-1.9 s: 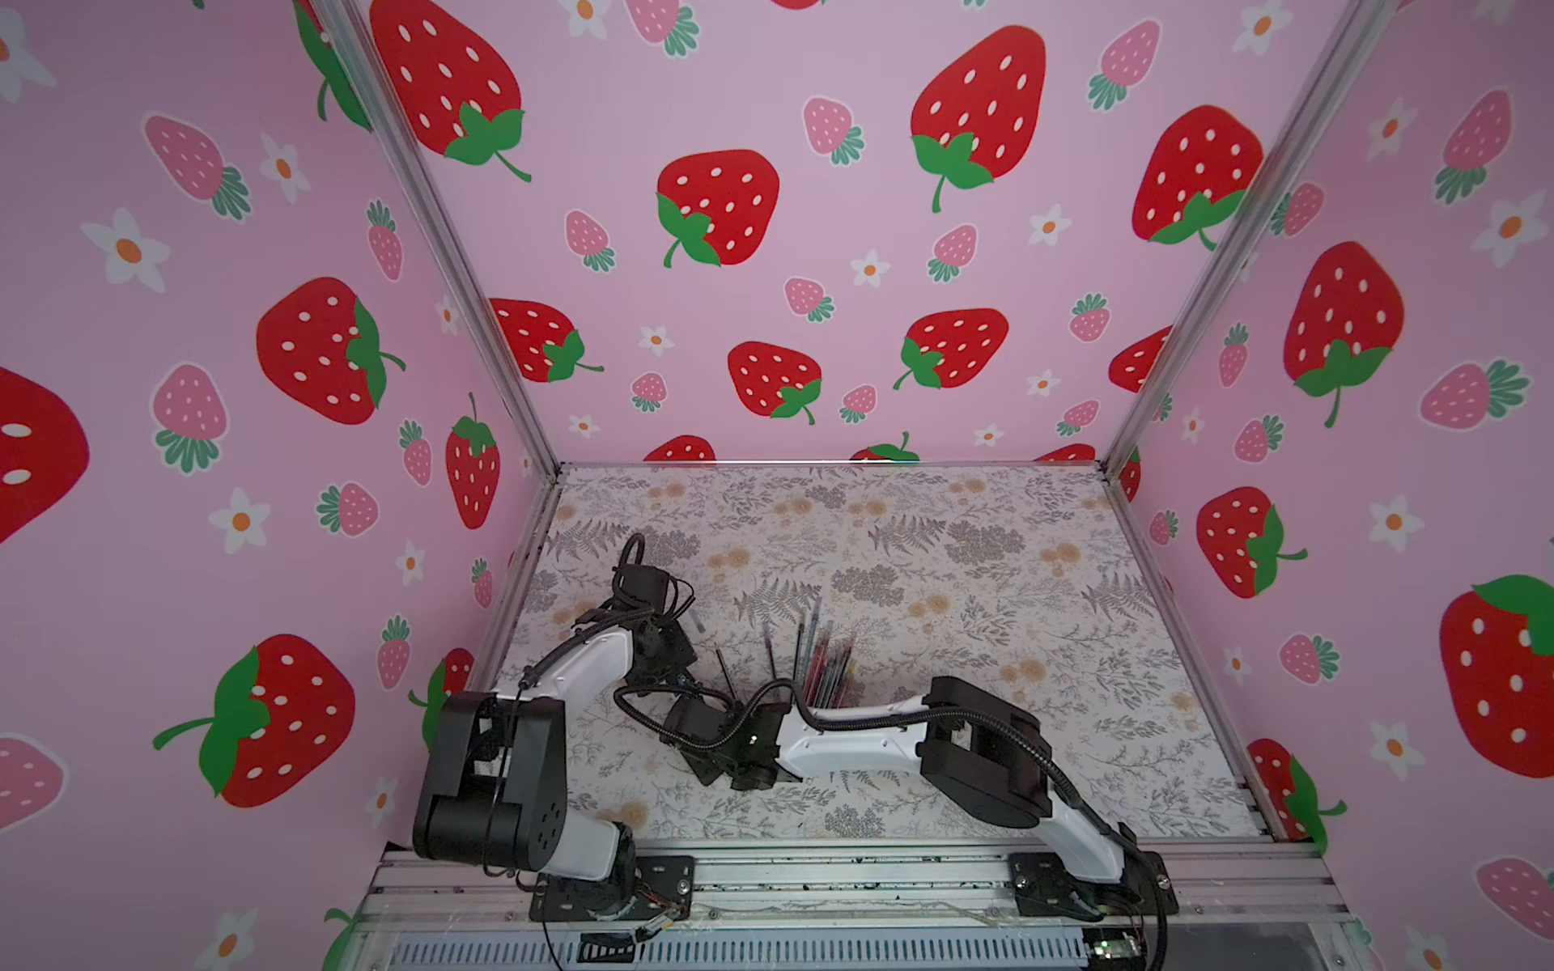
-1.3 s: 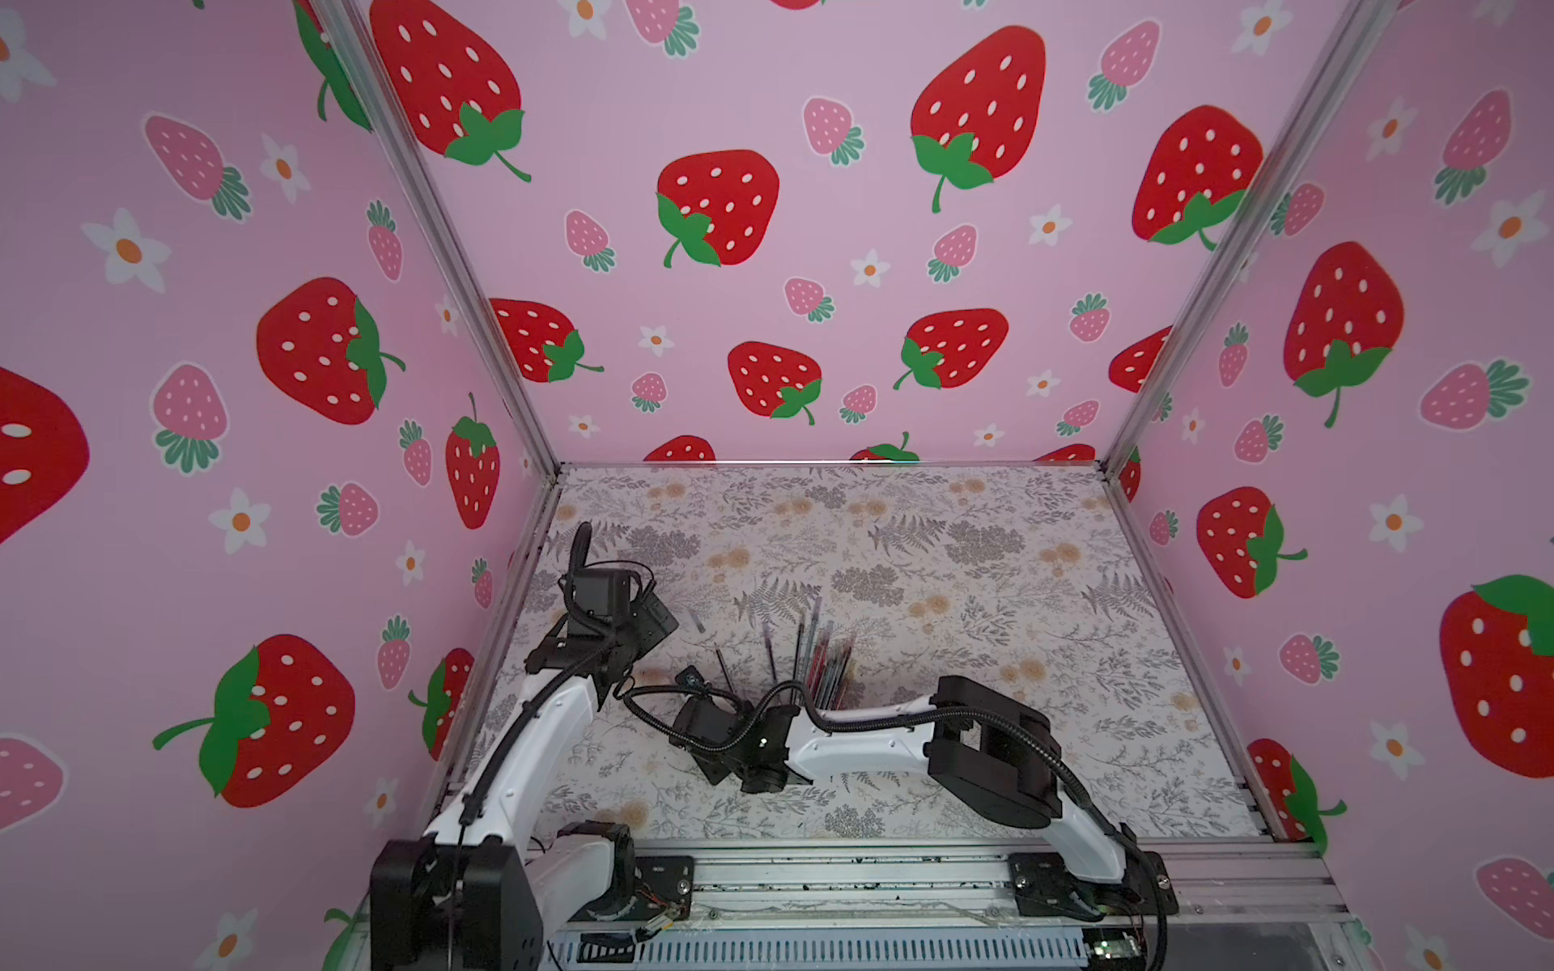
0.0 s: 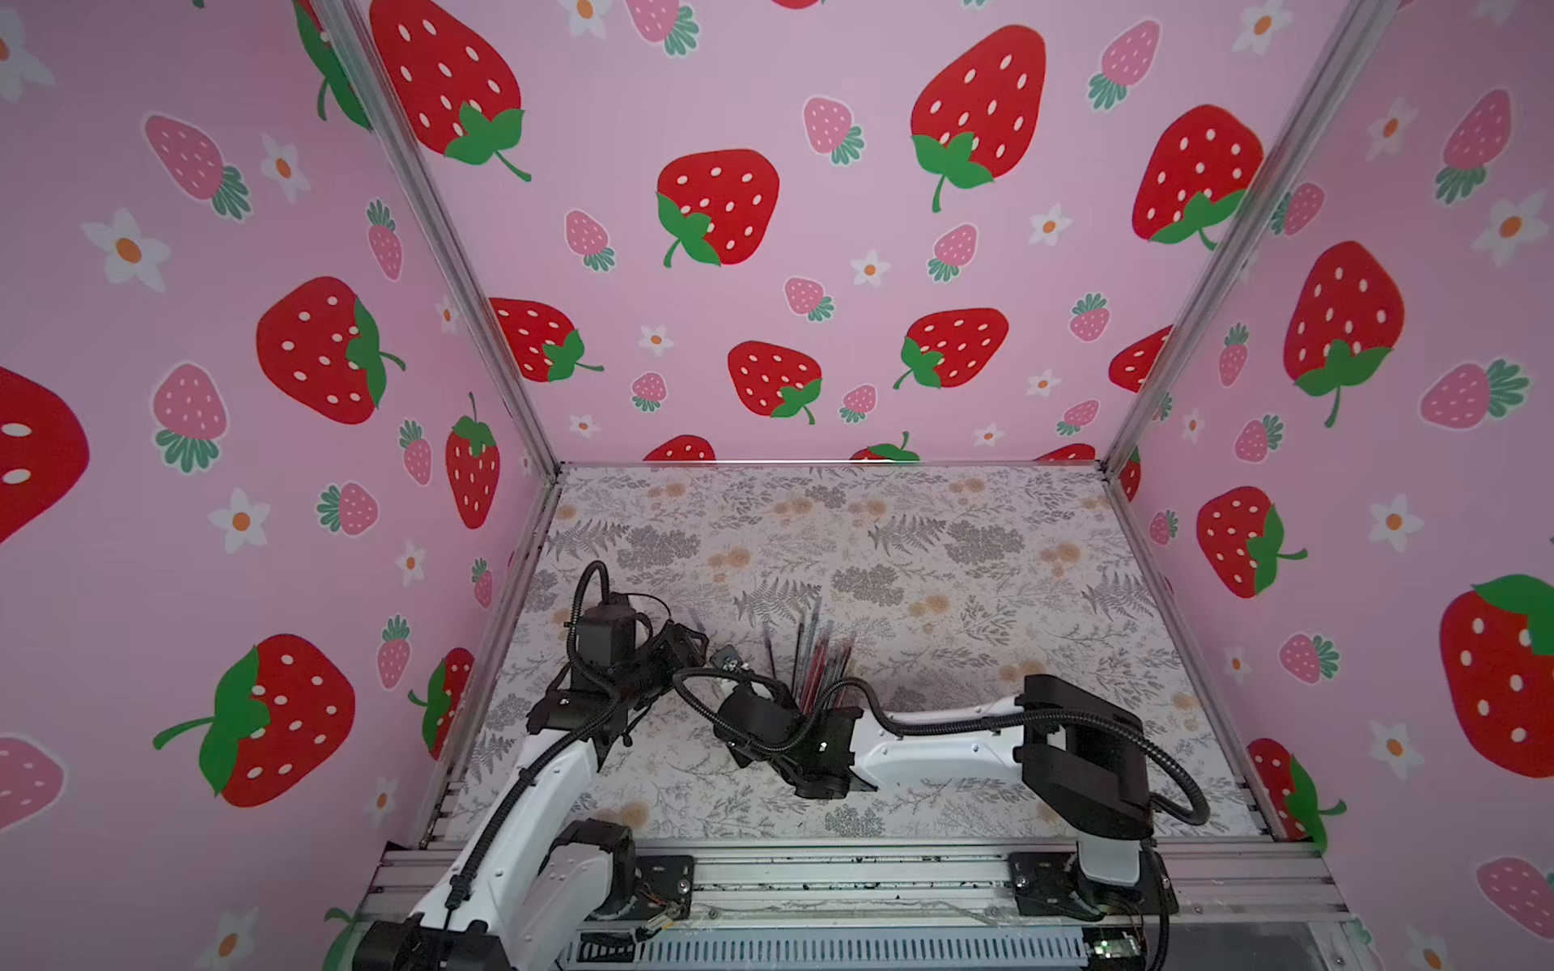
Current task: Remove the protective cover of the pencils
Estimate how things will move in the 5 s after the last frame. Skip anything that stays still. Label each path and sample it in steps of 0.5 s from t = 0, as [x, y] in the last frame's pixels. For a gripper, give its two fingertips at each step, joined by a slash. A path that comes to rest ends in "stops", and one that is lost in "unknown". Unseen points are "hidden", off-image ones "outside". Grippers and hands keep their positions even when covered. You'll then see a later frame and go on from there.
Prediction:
robot's left gripper: [673, 663]/[705, 639] [687, 655]/[694, 649] [686, 652]/[691, 648] [684, 639]/[688, 635] [690, 641]/[694, 638] [689, 642]/[693, 638] [693, 653]/[697, 649] [675, 641]/[679, 637] stops

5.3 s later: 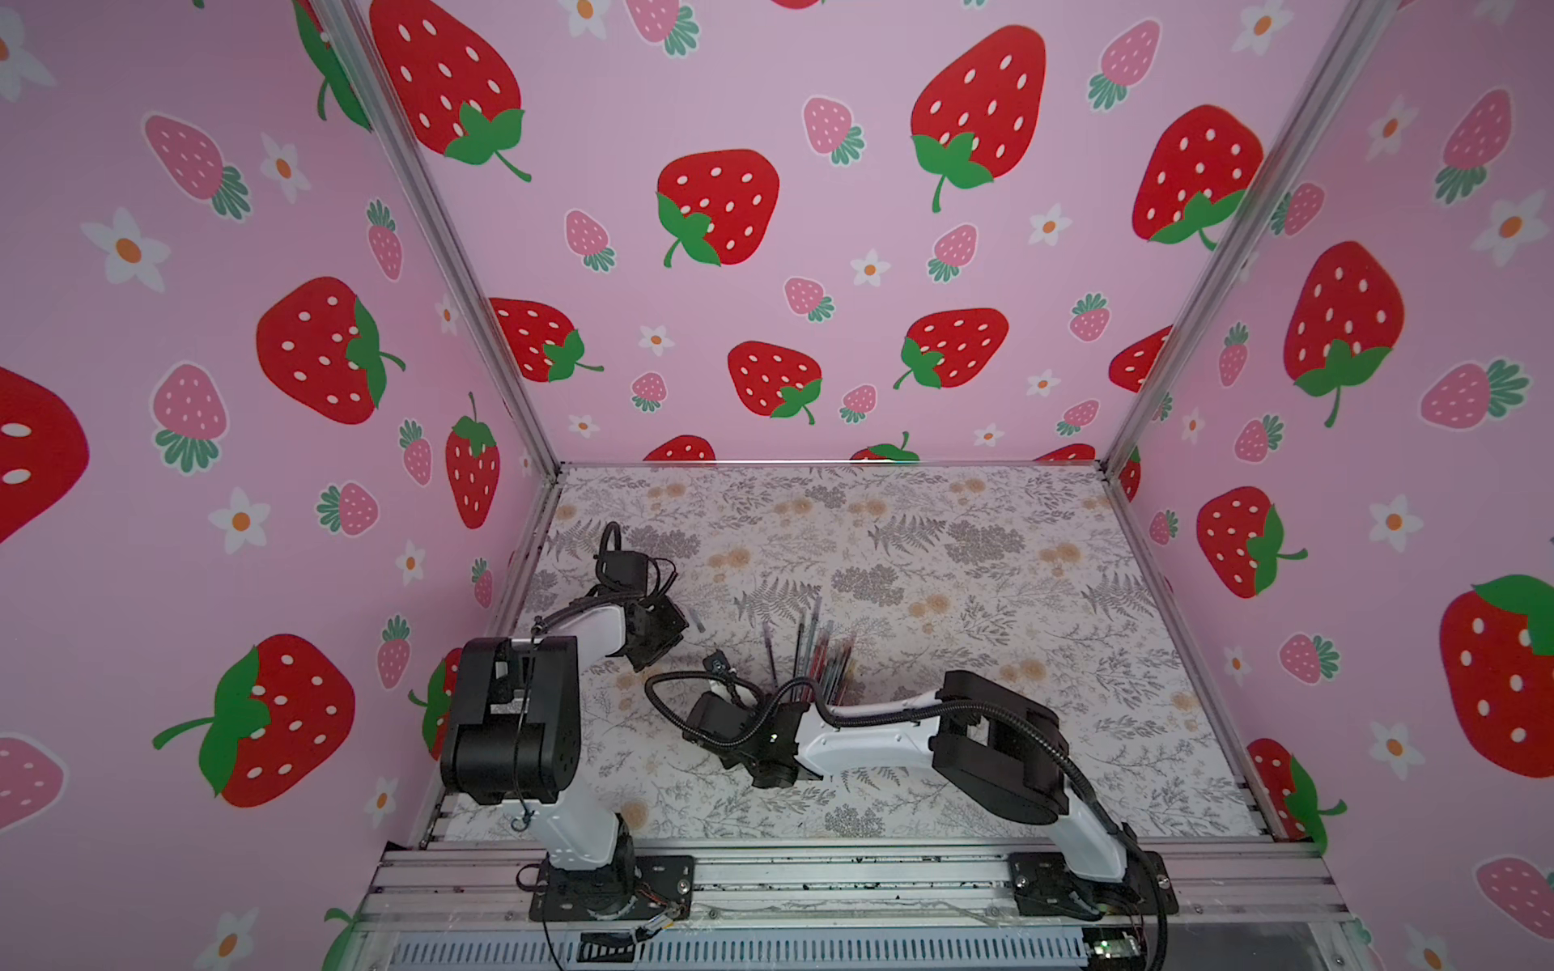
red pencil: [830, 704] [830, 704] [830, 704] [830, 704] [830, 711] [830, 714] [830, 714] [830, 714] [843, 723] [877, 731] [877, 731]
robot's left gripper: [676, 639]/[680, 635] [678, 637]/[688, 629] [671, 634]/[691, 618] [652, 626]/[682, 597] [638, 681]/[670, 642] [614, 685]/[646, 641] [615, 693]/[654, 643] [615, 667]/[658, 625] [624, 661]/[666, 624] [648, 652]/[683, 624] [661, 650]/[692, 624]
robot's right gripper: [728, 716]/[738, 710] [722, 705]/[745, 692] [754, 689]/[802, 665] [766, 669]/[795, 654] [781, 671]/[802, 661] [770, 672]/[790, 663] [766, 683]/[786, 672] [764, 681]/[776, 676] [763, 679]/[768, 677] [766, 677]/[767, 676] [758, 672]/[772, 663]

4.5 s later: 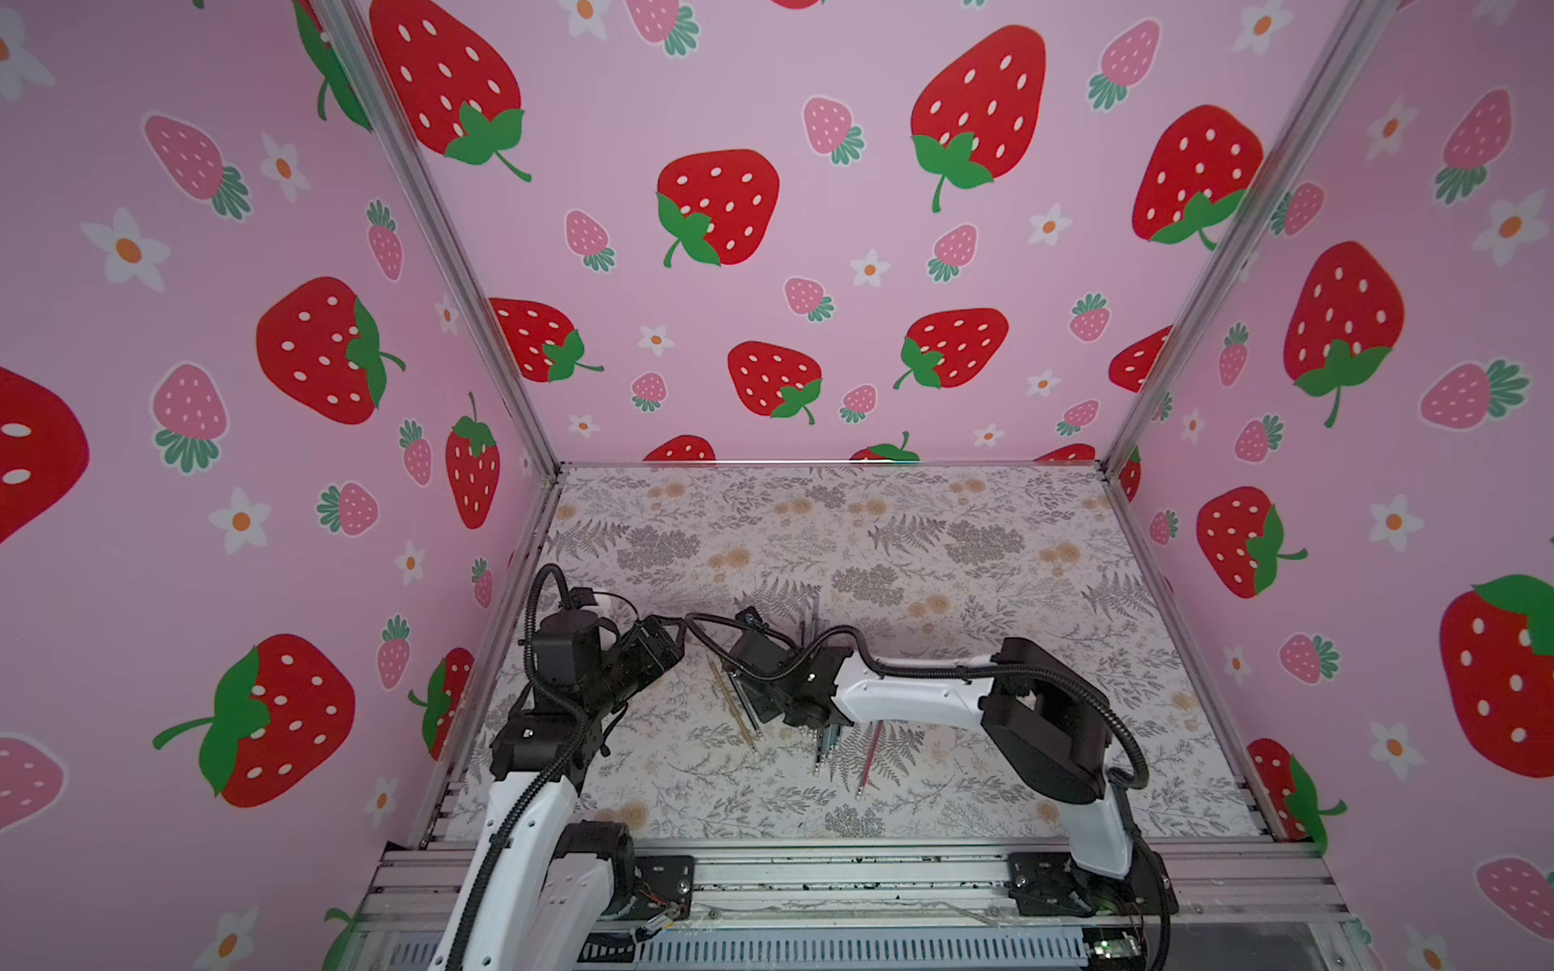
robot's left gripper: [648, 652]/[683, 624] [661, 650]/[692, 624] [661, 651]/[692, 626] [660, 651]/[691, 626] [660, 651]/[691, 626] [656, 655]/[689, 628] [667, 655]/[699, 630] [690, 649]/[717, 628] [705, 643]/[729, 627] [711, 641]/[723, 632] [718, 644]/[727, 636]

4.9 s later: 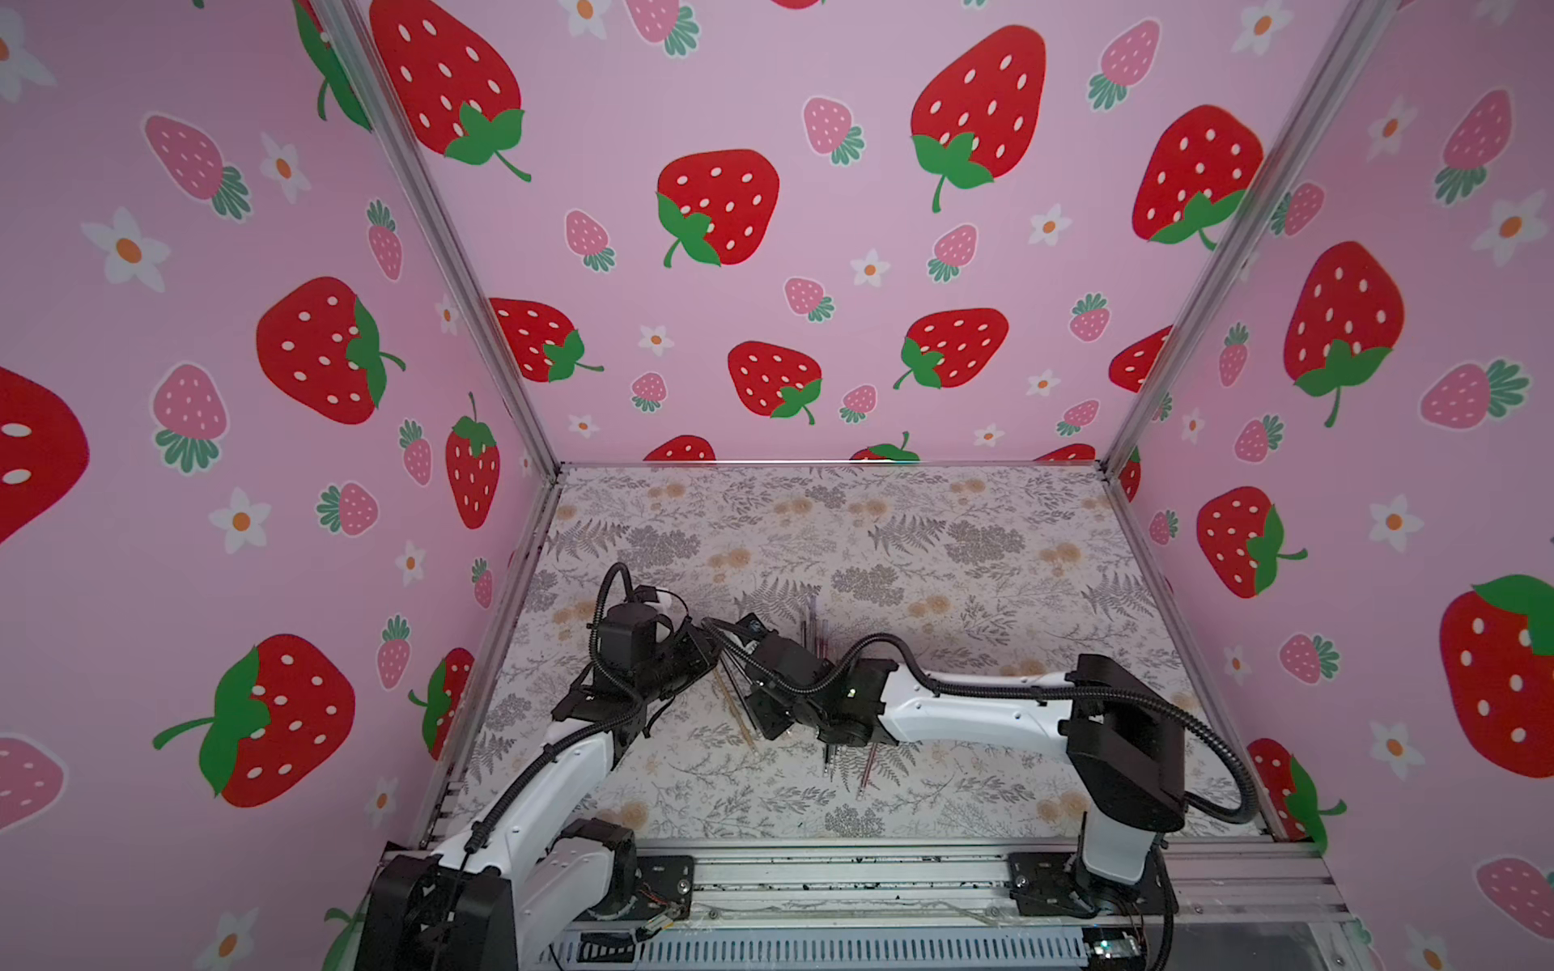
robot's left gripper: [717, 643]/[725, 637] [724, 636]/[728, 633] [721, 633]/[725, 630] [718, 634]/[723, 630] [706, 616]/[710, 612] [703, 607]/[707, 603] [713, 601]/[718, 597] stops

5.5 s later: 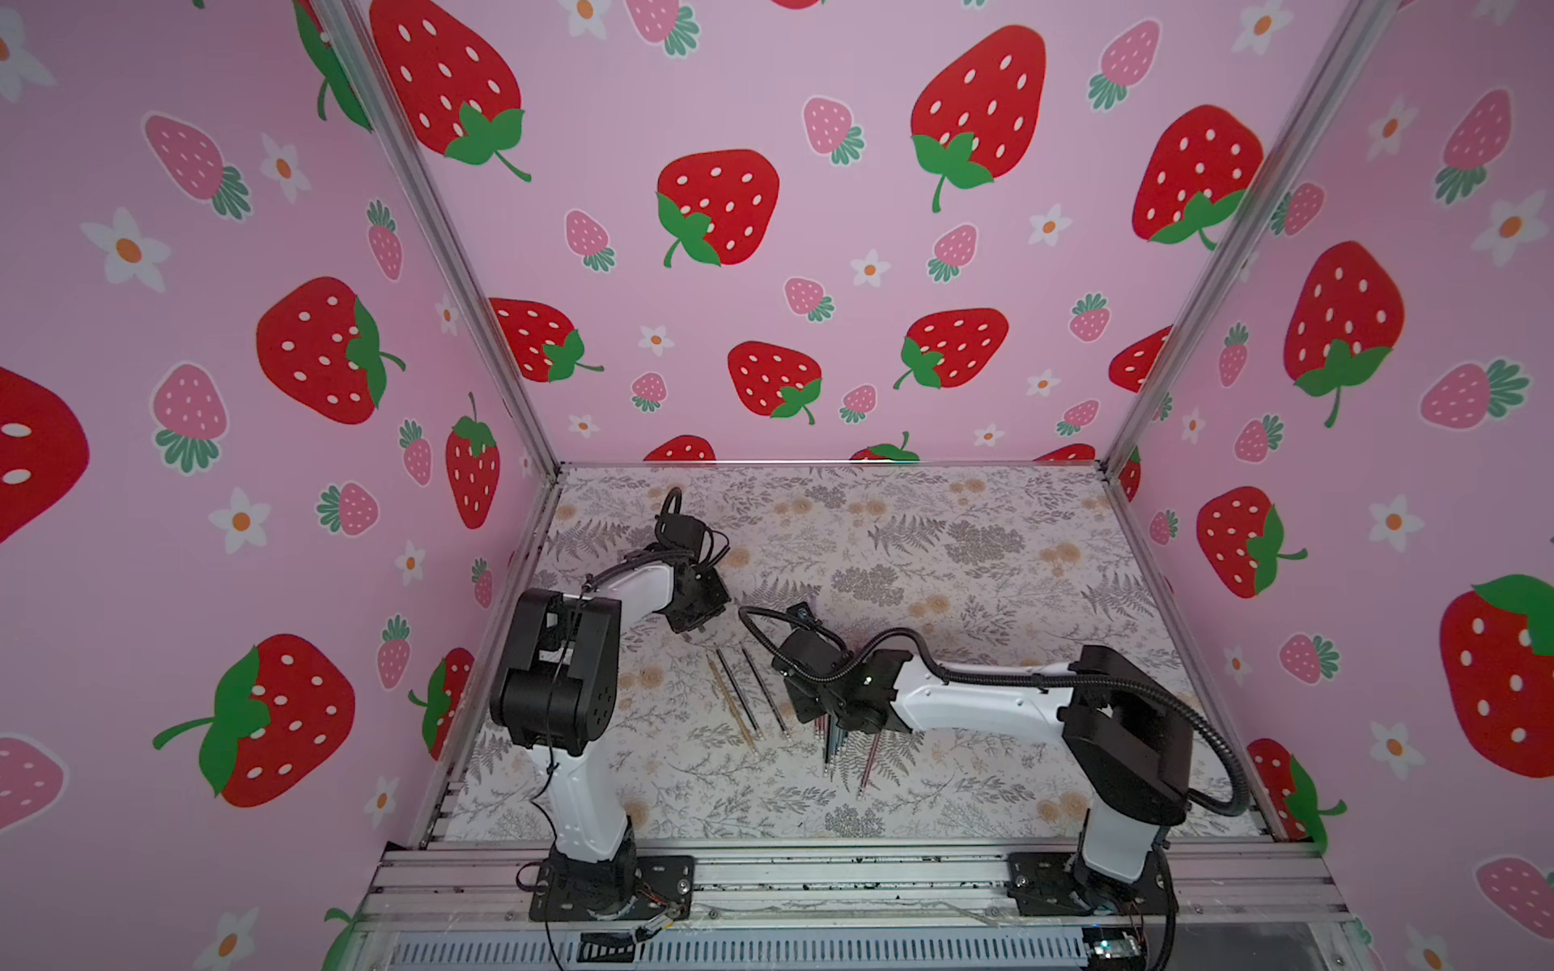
robot's left gripper: [711, 614]/[721, 608] [710, 605]/[723, 598] [705, 600]/[718, 592] [685, 606]/[703, 596] [663, 616]/[687, 601] [678, 615]/[701, 599] [700, 611]/[721, 594] [729, 620]/[750, 605] [707, 613]/[730, 598] [648, 618]/[667, 599] [634, 625]/[653, 606]
robot's right gripper: [797, 680]/[814, 673] [796, 677]/[810, 672] [796, 674]/[807, 670] [794, 673]/[804, 670] [792, 670]/[795, 670] [788, 673]/[790, 672] [782, 673]/[784, 672] [777, 672]/[778, 672] [777, 673]/[784, 670] [742, 661]/[747, 658] [723, 651]/[728, 647]

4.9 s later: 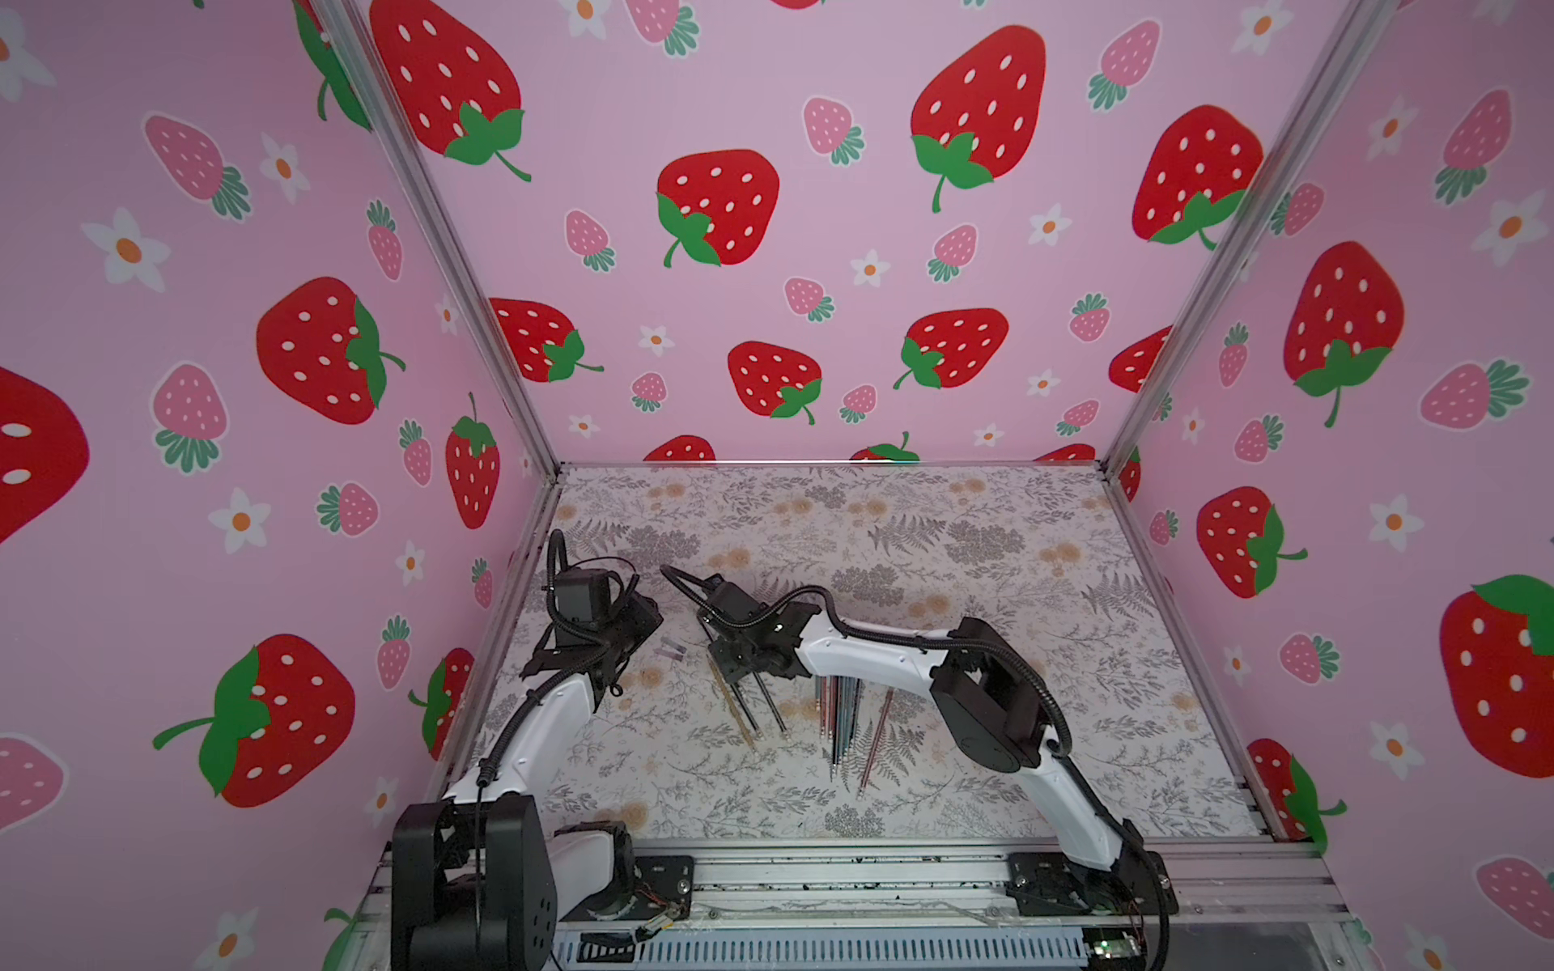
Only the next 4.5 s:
robot's left gripper: [635, 623]/[653, 604] [632, 624]/[650, 605] [632, 622]/[650, 603] [632, 624]/[650, 604] [638, 622]/[657, 603] [654, 617]/[673, 596] [670, 617]/[687, 598] [680, 611]/[686, 604] stops

